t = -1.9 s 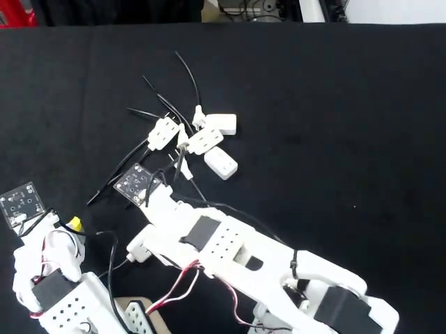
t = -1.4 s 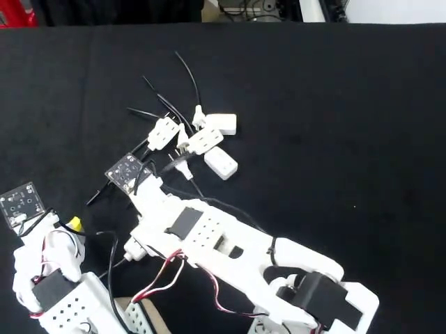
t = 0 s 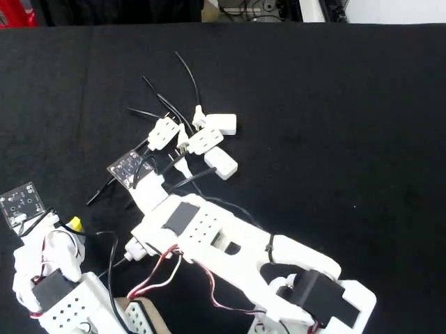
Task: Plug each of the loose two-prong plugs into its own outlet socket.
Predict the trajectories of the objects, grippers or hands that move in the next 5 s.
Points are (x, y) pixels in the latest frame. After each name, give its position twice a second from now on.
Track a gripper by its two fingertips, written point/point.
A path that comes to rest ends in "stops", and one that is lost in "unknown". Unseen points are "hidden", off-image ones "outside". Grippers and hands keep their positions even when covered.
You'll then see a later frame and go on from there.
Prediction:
white outlet socket with black cord: (142, 245) (153, 231) (157, 230) stops
white two-prong plug with black cord: hidden hidden hidden (164, 164) (162, 181) (162, 186) (138, 187) (129, 188) (129, 188) (128, 190) (126, 193)
left gripper: (68, 220)/(76, 217) (70, 219)/(79, 216) (94, 206)/(110, 207) (122, 186)/(156, 194) (128, 182)/(159, 200) (129, 183)/(160, 201) (112, 189)/(139, 200) (63, 193)/(86, 189) (49, 202)/(65, 194) (59, 207)/(70, 202) (59, 207)/(70, 202)
right gripper: (155, 232)/(160, 228) (162, 214)/(167, 209) (187, 166)/(193, 159) (153, 169)/(163, 159) (151, 184)/(160, 175) (155, 192)/(163, 183) (157, 199)/(170, 185) (151, 195)/(168, 181) (144, 195)/(161, 178) (137, 199)/(150, 180) (133, 202)/(142, 185)

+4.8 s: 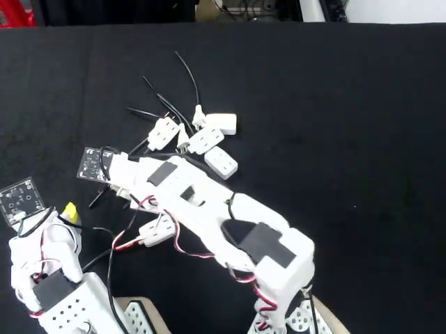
white two-prong plug with black cord: (126, 193) hidden hidden hidden hidden (187, 228) (198, 237) (205, 243) (203, 244) (199, 246) (196, 248)
left gripper: (59, 207)/(70, 202) (59, 207)/(71, 202) (59, 207)/(71, 202) (59, 207)/(71, 202) (59, 208)/(71, 203) (64, 207)/(76, 203) stops
right gripper: (132, 201)/(142, 182) (134, 203)/(142, 189) (136, 205)/(142, 195) (145, 206)/(149, 200) (180, 209)/(184, 203) (203, 212)/(207, 206) (215, 220)/(223, 209) (221, 235)/(236, 220) (216, 239)/(235, 225) (208, 237)/(228, 227) (200, 236)/(221, 229)

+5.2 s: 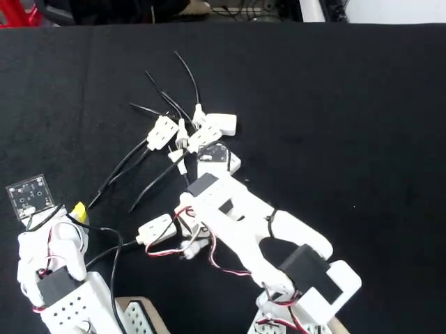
white two-prong plug with black cord: (194, 248) (193, 252) (192, 256) (197, 253) (216, 224) (230, 207) (234, 203) (234, 199) (236, 201) (238, 201) (239, 203)
left gripper: (67, 206)/(79, 202) (67, 206)/(79, 202) (67, 206)/(79, 202) (67, 206)/(79, 202) (67, 206)/(79, 202) (67, 206)/(79, 202) (70, 207)/(82, 205) (78, 208)/(91, 208) (84, 208)/(98, 208) stops
right gripper: (197, 235)/(218, 230) (196, 236)/(212, 231) (195, 236)/(207, 233) (199, 232)/(206, 230) (210, 208)/(216, 204) (218, 194)/(225, 190) (225, 195)/(235, 187) (229, 197)/(244, 185) (229, 199)/(246, 188) (231, 199)/(247, 191) (234, 200)/(246, 194)

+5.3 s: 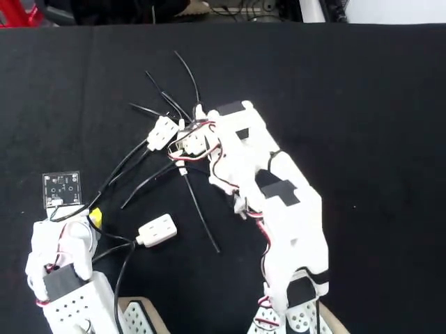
white two-prong plug with black cord: (240, 205) (238, 202) hidden (179, 154) (201, 162) (176, 170) (171, 170) (171, 169) hidden hidden hidden
left gripper: (84, 208)/(98, 208) (84, 208)/(98, 208) (84, 208)/(98, 208) (100, 197)/(122, 200) (138, 177)/(178, 191) (145, 176)/(177, 198) (119, 170)/(161, 175) (110, 180)/(150, 184) (87, 206)/(105, 207) (94, 215)/(107, 216) (96, 215)/(108, 216)
right gripper: (236, 200)/(245, 196) (233, 198)/(243, 194) (187, 196)/(195, 190) (170, 158)/(182, 150) (190, 160)/(205, 152) (167, 171)/(184, 163) (162, 173)/(175, 165) (162, 182)/(174, 174) (163, 213)/(172, 207) (163, 216)/(172, 210) (164, 216)/(174, 212)

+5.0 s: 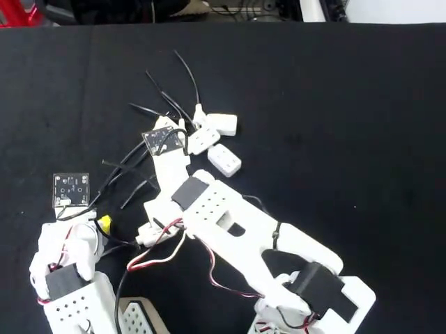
white outlet socket with black cord: (157, 232) (158, 232) (158, 236) (159, 242) (178, 237) (217, 219) (255, 173) (277, 116) (256, 99) (256, 102) (256, 90)
white two-prong plug with black cord: hidden hidden hidden hidden hidden hidden hidden hidden hidden (271, 88) (268, 77)
right gripper: (164, 216)/(174, 212) (166, 219)/(176, 215) (166, 225)/(176, 220) (166, 231)/(176, 226) (185, 226)/(195, 221) (226, 208)/(236, 204) (266, 163)/(277, 161) (291, 109)/(302, 108) (268, 91)/(279, 91) (266, 88)/(280, 89) (265, 85)/(291, 86)

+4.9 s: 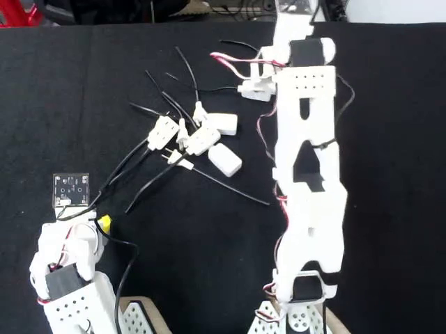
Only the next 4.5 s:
white outlet socket with black cord: (163, 133) (163, 133) (163, 133) (163, 133) (164, 135) (159, 139) (141, 161) (119, 190) (96, 212) (75, 221)
left gripper: (96, 215)/(108, 216) (97, 210)/(113, 212) (110, 175)/(150, 182) (136, 143)/(166, 160) (150, 133)/(178, 147) (150, 134)/(172, 145) (136, 158)/(152, 172) (118, 189)/(129, 206) (106, 218)/(119, 240) (105, 240)/(130, 266)
right gripper: (262, 77)/(287, 78) (276, 109)/(300, 111) (292, 151)/(311, 151) (295, 156)/(312, 156) (295, 156)/(312, 156) (295, 156)/(312, 156) (295, 157)/(312, 157) (295, 157)/(312, 157) (282, 162)/(299, 160) (249, 175)/(268, 166)

